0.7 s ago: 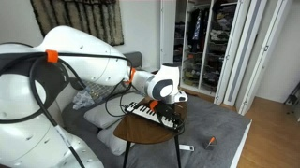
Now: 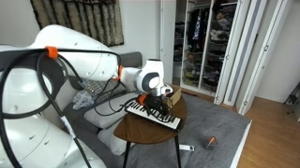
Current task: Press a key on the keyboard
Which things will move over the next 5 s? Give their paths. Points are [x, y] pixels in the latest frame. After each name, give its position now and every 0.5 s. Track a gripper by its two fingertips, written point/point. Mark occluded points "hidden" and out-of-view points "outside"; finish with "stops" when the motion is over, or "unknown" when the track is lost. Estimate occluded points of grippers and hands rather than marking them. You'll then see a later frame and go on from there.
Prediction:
gripper: [163, 120]/[150, 116] [143, 112]/[131, 111] [136, 111]/[129, 110] [132, 108]/[132, 108] [130, 108]/[130, 108] [130, 110]/[130, 109] [131, 109]/[131, 109] [131, 109]/[131, 109] [132, 110]/[131, 110] [132, 109]/[132, 109] [133, 106]/[132, 106]

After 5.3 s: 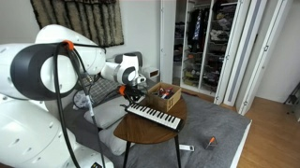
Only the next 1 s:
gripper: [134, 104]/[131, 104] [137, 104]/[128, 102] [137, 102]/[126, 99]

